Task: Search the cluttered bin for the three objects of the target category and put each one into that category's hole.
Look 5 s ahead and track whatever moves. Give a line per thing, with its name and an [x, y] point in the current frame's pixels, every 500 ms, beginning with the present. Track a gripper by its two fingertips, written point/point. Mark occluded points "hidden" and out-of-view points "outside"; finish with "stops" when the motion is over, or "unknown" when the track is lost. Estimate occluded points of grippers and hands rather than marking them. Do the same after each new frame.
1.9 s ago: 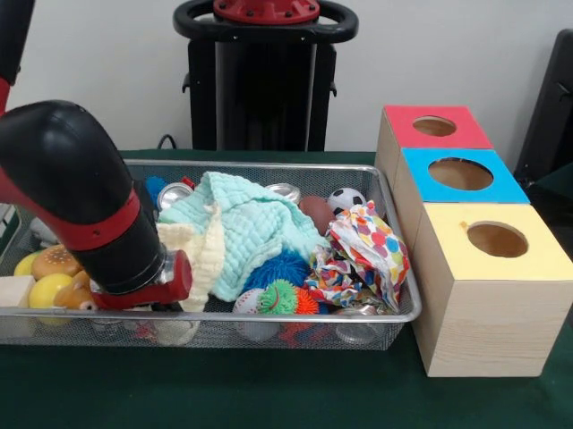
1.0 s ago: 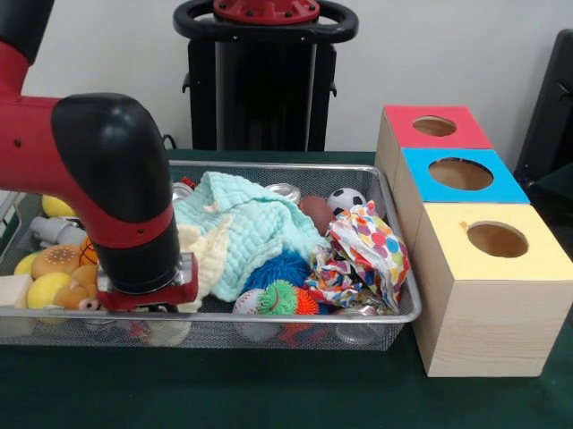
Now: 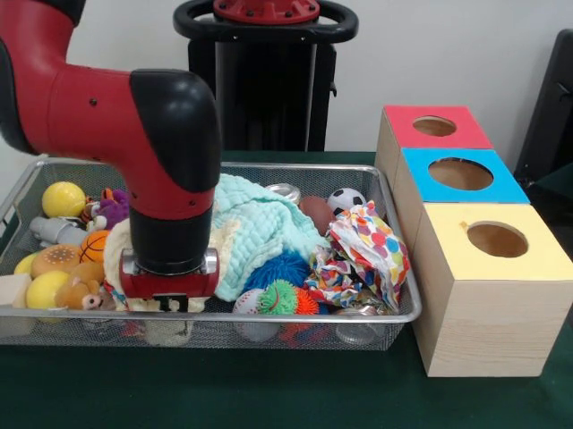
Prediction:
cream cloth: [167, 272] [168, 271] [168, 270] [162, 264] [152, 246] [155, 233] [176, 221] [208, 212] [237, 207] [242, 203] [241, 200]
mint green cloth: [243, 229] [243, 229] [243, 229] [243, 229] [245, 229] [251, 227] [263, 223] [278, 220] [295, 218] stops
small orange basketball: [101, 251] [101, 251] [101, 251] [98, 249] [91, 236] [83, 228] [81, 226] [111, 241] [182, 267] [204, 290] [192, 300]
small crumpled polka-dot paper: [125, 306] [126, 304] [126, 302] [118, 290] [103, 259] [103, 239] [123, 226] [158, 217] [183, 215] stops
wooden cube: hidden hidden hidden hidden [180, 275] [187, 272] [205, 270] [223, 269] [240, 267] stops
green spiky toy with eyes: hidden hidden hidden hidden hidden [158, 256] [165, 255] [178, 250] [196, 248] stops
purple spiky toy: [122, 223] [122, 223] [122, 223] [122, 223] hidden [115, 234] [116, 235] [119, 231] stops
orange block: hidden hidden hidden hidden [218, 282] [224, 282] [237, 282] [254, 279] [266, 274] [265, 274] [261, 275]
gripper: [171, 335]/[171, 335] [170, 337]/[170, 337] [168, 335]/[168, 335] [155, 320]/[155, 320] [139, 277]/[139, 277] [140, 259]/[140, 259] [179, 246]/[179, 246] [204, 240]/[204, 240] [237, 232]/[237, 232] [239, 227]/[239, 227] [229, 225]/[229, 225]

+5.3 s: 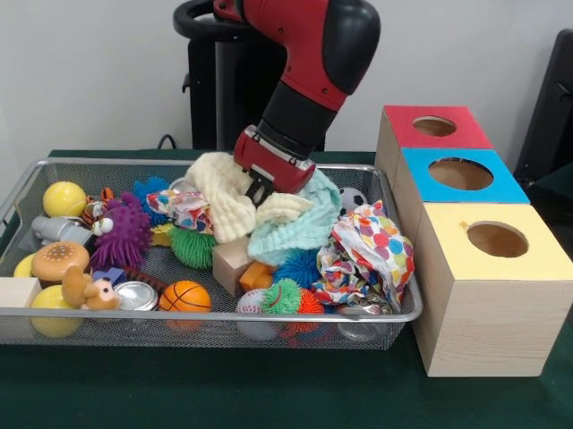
cream cloth: [241, 198] [254, 190] [278, 180] [261, 186] [244, 197] [244, 203] [244, 204] [251, 204] [250, 209] [225, 212] [129, 214]
mint green cloth: [296, 218] [302, 214] [309, 211] [308, 211] [305, 211] [304, 213] [309, 215] [319, 215] [316, 214] [308, 213] [300, 212]
small crumpled polka-dot paper: [182, 210] [181, 250] [172, 256] [172, 257] [171, 258] [170, 256] [168, 256] [167, 256] [162, 254] [139, 251] [50, 239]
wooden cube: [235, 265] [237, 266] [233, 265] [233, 265] [232, 265] [231, 268] [229, 273] [228, 273] [217, 274] [202, 275] [184, 273]
green spiky toy with eyes: [195, 243] [202, 247] [209, 233] [209, 234] [208, 234] [206, 234] [204, 235] [204, 235] [197, 238] [177, 243] [105, 247]
orange block: [258, 275] [259, 271] [259, 268] [258, 269] [257, 271] [257, 273] [260, 274] [267, 269] [261, 268] [252, 269] [243, 269]
gripper: [244, 216]/[244, 216] [278, 188]/[278, 188] [273, 158]/[273, 158] [245, 169]/[245, 169] [235, 217]/[235, 217] [235, 245]/[235, 245] [258, 260]/[258, 260] [272, 247]/[272, 247] [269, 243]/[269, 243] [154, 247]/[154, 247] [51, 251]/[51, 251]

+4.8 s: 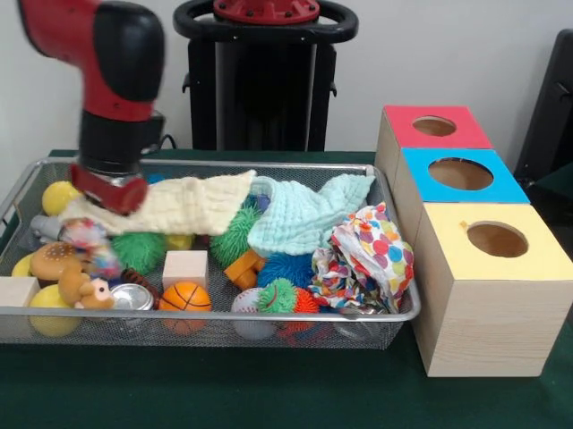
cream cloth: [163, 206] [96, 222] [98, 222] [109, 214] [115, 214] [115, 214] [131, 215] [151, 216] [149, 216] [155, 215] [156, 214]
small crumpled polka-dot paper: [88, 247] [13, 231] [17, 235] [26, 232] [31, 231] stops
green spiky toy with eyes: [139, 248] [72, 245] [81, 245] [103, 246] [106, 248] [106, 248] [110, 249] [116, 252] stops
purple spiky toy: hidden hidden [109, 218] hidden hidden hidden hidden [135, 228] stops
gripper: [173, 246]/[173, 246] [60, 251]/[60, 251] [47, 254]/[47, 254] [62, 257]/[62, 257] [47, 204]/[47, 204] [8, 153]/[8, 153] [61, 177]/[61, 177] [137, 203]/[137, 203] [126, 200]/[126, 200] [144, 198]/[144, 198] [208, 213]/[208, 213]

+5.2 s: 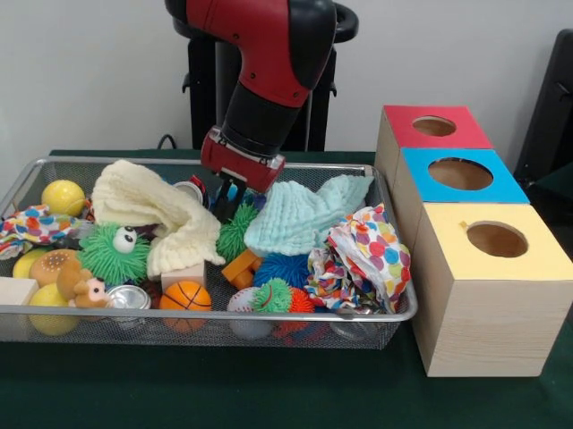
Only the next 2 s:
mint green cloth: [298, 212] [298, 212] [298, 212] [298, 212] [299, 227]
gripper: [216, 215]/[216, 215] [233, 180]/[233, 180] [276, 182]/[276, 182] [282, 213]/[282, 213] [220, 285]/[220, 285]

